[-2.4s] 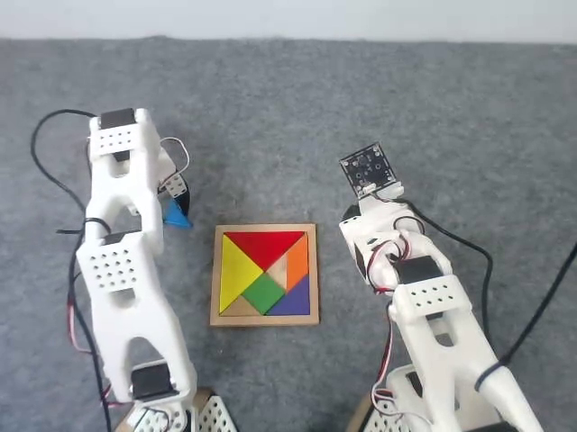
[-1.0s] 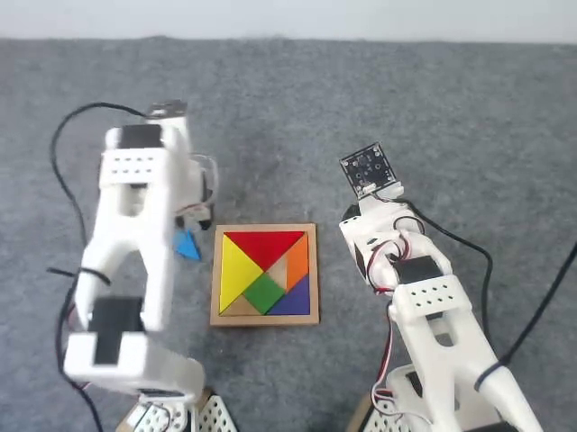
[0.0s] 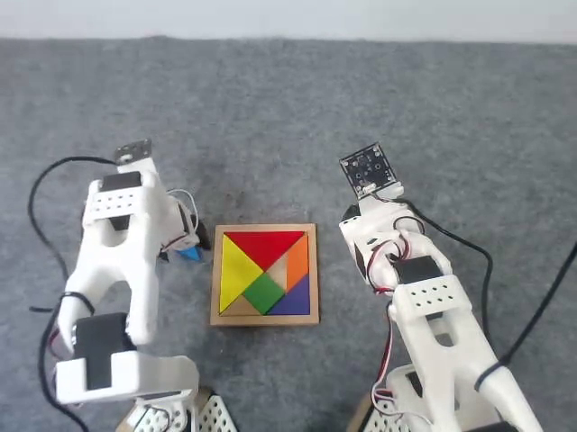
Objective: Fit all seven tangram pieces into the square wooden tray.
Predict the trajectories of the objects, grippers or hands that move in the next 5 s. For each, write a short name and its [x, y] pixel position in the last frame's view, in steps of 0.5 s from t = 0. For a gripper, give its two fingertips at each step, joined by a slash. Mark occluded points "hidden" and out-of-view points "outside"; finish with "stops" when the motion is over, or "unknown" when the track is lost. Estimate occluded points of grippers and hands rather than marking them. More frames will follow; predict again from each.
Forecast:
left gripper: [166, 261]/[208, 249] [170, 263]/[208, 251] [170, 262]/[205, 248] [169, 260]/[199, 248] [168, 258]/[194, 249] [164, 257]/[202, 254] [153, 251]/[188, 248] [156, 251]/[190, 252] [156, 246]/[191, 247] [158, 247]/[191, 249] [161, 249]/[192, 250]

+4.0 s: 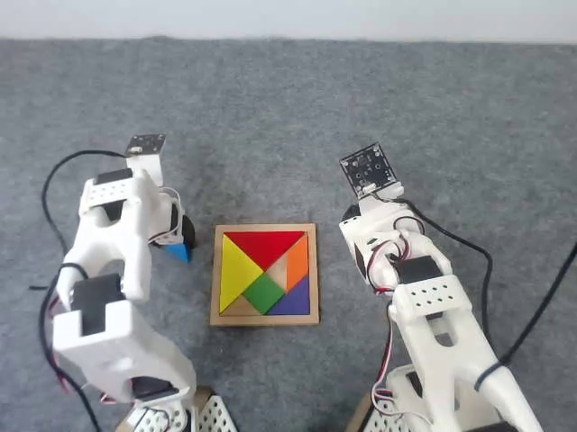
left gripper: [156, 246]/[191, 247] [158, 247]/[191, 249] [161, 249]/[192, 250] [163, 250]/[192, 251] [166, 250]/[193, 251] [164, 250]/[189, 251] [159, 248]/[178, 250] [161, 260]/[192, 263] [160, 260]/[193, 260] [164, 257]/[190, 258] [163, 256]/[186, 258]

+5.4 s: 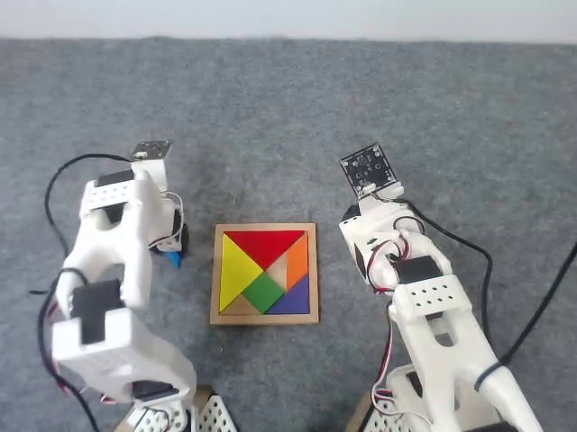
small blue triangle piece: [173, 255] [165, 257] [167, 245] [236, 242] [286, 252] [292, 257] [290, 260] [290, 259] [289, 260] [289, 260] [277, 267]
left gripper: [160, 253]/[180, 256] [157, 255]/[171, 256] [159, 240]/[174, 241] [229, 237]/[243, 240] [279, 248]/[294, 251] [284, 252]/[300, 258] [274, 250]/[299, 258] [227, 225]/[254, 228] [112, 182]/[146, 159] [127, 171]/[142, 164] [127, 170]/[142, 163]
right gripper: [346, 213]/[353, 207] [346, 213]/[353, 207] [346, 213]/[353, 207] [346, 213]/[353, 207] [346, 213]/[353, 207] [346, 213]/[353, 207] [346, 213]/[353, 207] [335, 218]/[342, 212] [281, 242]/[287, 235] [300, 255]/[306, 248] [283, 263]/[288, 257]

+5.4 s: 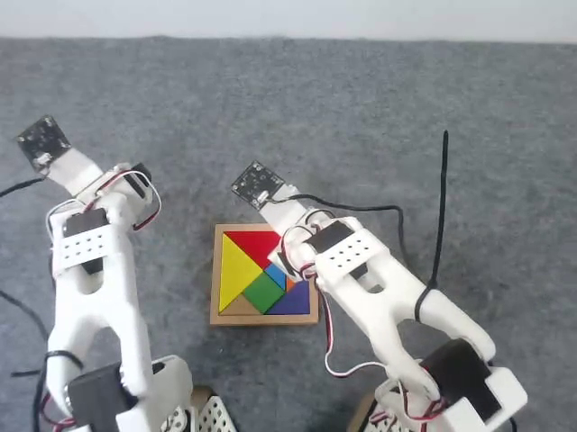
left gripper: [127, 170]/[142, 164] [128, 171]/[142, 165] [128, 171]/[142, 165] [143, 211]/[154, 207] [158, 249]/[167, 247] [168, 273]/[177, 271] [170, 279]/[179, 277] stops
right gripper: [282, 263]/[288, 257] [325, 239]/[331, 233] [445, 225]/[453, 220] [426, 265]/[433, 261] [411, 294]/[418, 290] [405, 302]/[412, 296] stops

